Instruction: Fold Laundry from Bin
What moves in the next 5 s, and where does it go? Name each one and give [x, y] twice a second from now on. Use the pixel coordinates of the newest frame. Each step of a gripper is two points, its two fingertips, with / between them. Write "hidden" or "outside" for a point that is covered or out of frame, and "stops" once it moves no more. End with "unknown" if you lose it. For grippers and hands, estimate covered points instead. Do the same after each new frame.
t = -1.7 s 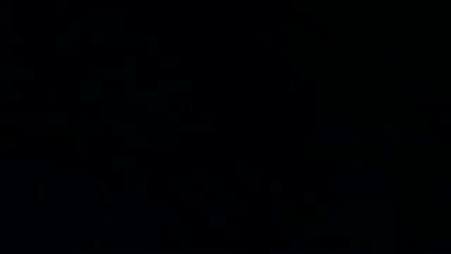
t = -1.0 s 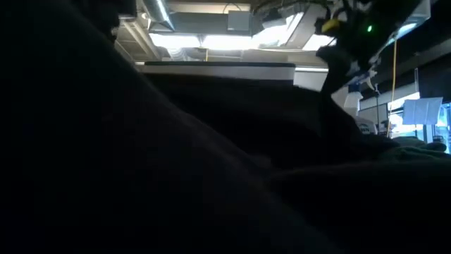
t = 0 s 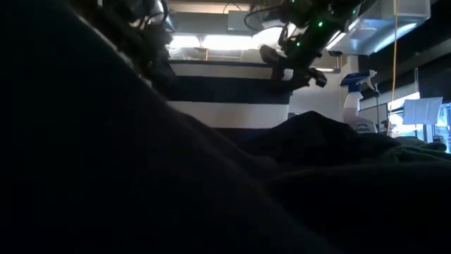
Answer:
robot's left gripper: [173, 85]/[177, 82] [169, 102]/[175, 101] [163, 73]/[166, 67] [130, 94]/[131, 87] [106, 125]/[110, 117] [79, 155]/[84, 155] [72, 155]/[72, 156] [82, 87]/[82, 87] [76, 88]/[75, 92] [130, 78]/[126, 69] [140, 123]/[142, 127]
robot's right gripper: [268, 85]/[279, 89] [266, 95]/[276, 99] [268, 63]/[274, 71] [319, 73]/[319, 79] [358, 98]/[357, 102] [331, 99]/[333, 105] [332, 109]/[333, 113] [336, 100]/[335, 101] [328, 114]/[327, 115] [316, 125]/[307, 128] [288, 118]/[291, 109]

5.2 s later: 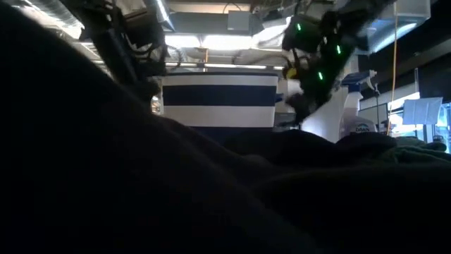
robot's left gripper: [152, 120]/[154, 121] [137, 150]/[135, 149] [154, 131]/[158, 134] [167, 98]/[169, 94] [119, 165]/[121, 163] [118, 165]/[119, 163] [129, 142]/[131, 143] [101, 169]/[104, 170] [112, 164]/[115, 165] [114, 163]/[117, 163] [121, 153]/[125, 152]
robot's right gripper: [293, 115]/[300, 110] [288, 123]/[285, 125] [294, 132]/[304, 127] [264, 101]/[268, 109] [263, 154]/[269, 155] [289, 137]/[297, 135] [313, 112]/[313, 114] [369, 127]/[361, 121] [298, 99]/[300, 103] [351, 139]/[349, 134] [326, 97]/[327, 96]

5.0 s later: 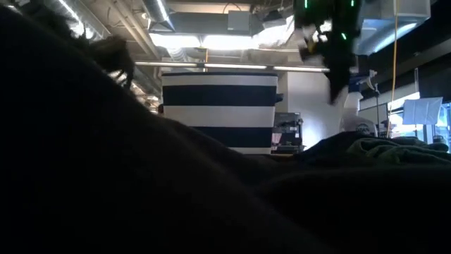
black garment: [192, 179] [192, 179] [199, 185] [196, 181] [193, 178] [190, 175] [190, 175] [191, 175] [195, 176] [200, 174] [205, 173]
robot's left gripper: [121, 153]/[125, 152] [125, 148]/[129, 148] [97, 154]/[103, 157] [119, 134]/[124, 135] [139, 89]/[138, 82] [103, 93]/[100, 80] outside outside outside outside [95, 127]/[95, 127]
robot's right gripper: [326, 97]/[327, 96] [283, 139]/[289, 137] [278, 164]/[285, 161] [261, 120]/[267, 121] [363, 59]/[351, 80] outside outside outside outside outside outside

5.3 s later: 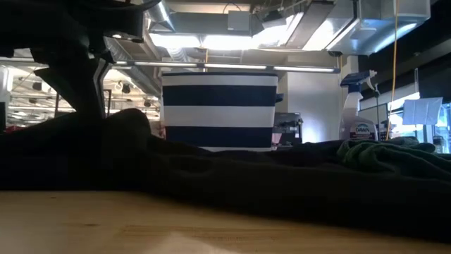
black garment: [208, 171] [213, 162] [218, 152] [221, 145] [214, 149] [208, 154] [204, 157] stops
robot's left gripper: [100, 127]/[100, 127] [98, 128]/[97, 128] [106, 68]/[106, 67] [136, 94]/[136, 94] [131, 90]/[132, 88] [147, 48]/[144, 34] [136, 81]/[131, 75] [132, 122]/[134, 121] [109, 141]/[112, 145] [135, 110]/[137, 109] [146, 105]/[147, 102]
robot's right gripper: outside outside outside [380, 97]/[381, 98] [380, 83]/[382, 90] [329, 124]/[324, 129] [270, 111]/[281, 117] [286, 107]/[293, 118] [292, 116]/[300, 126] [243, 86]/[244, 91] [243, 116]/[250, 112]

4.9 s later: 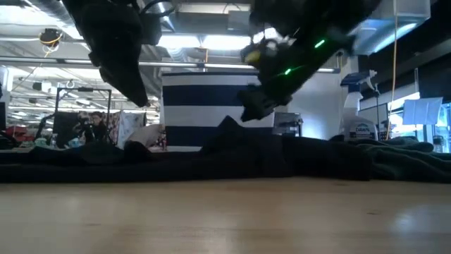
black garment: [204, 159] [204, 159] [204, 159] [198, 156] [189, 152] [187, 152] [186, 151] [180, 147] [170, 137] [163, 130] [163, 127]
robot's left gripper: [144, 105]/[145, 101] [157, 123]/[153, 124] [152, 150]/[139, 157] [153, 140]/[153, 140] [157, 104]/[157, 104] [159, 100]/[159, 100] [158, 101]/[158, 101] [156, 96]/[156, 96] [141, 35]/[141, 35] [140, 34]/[140, 34] [134, 31]/[134, 30]
robot's right gripper: [242, 113]/[249, 108] [222, 81]/[227, 87] [233, 94]/[239, 97] [251, 101]/[254, 103] [227, 96]/[230, 99] [205, 124]/[213, 121] [211, 139]/[216, 130] [219, 97]/[219, 96] [254, 64]/[254, 64] [239, 118]/[245, 115] [238, 135]/[242, 131]

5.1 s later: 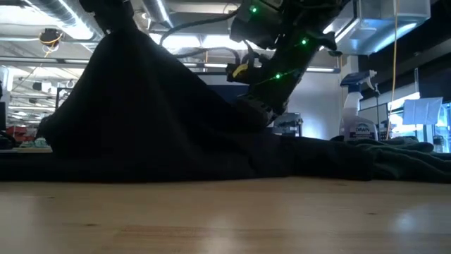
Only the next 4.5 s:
black garment: [163, 127] [183, 112] [203, 97] [222, 112] [225, 183] [225, 198] stops
robot's left gripper: [131, 34]/[131, 33] [100, 63]/[100, 63] outside outside outside outside outside outside outside outside
robot's right gripper: [241, 132]/[242, 131] [255, 86]/[255, 86] [359, 5]/[358, 5] outside outside outside outside outside outside outside

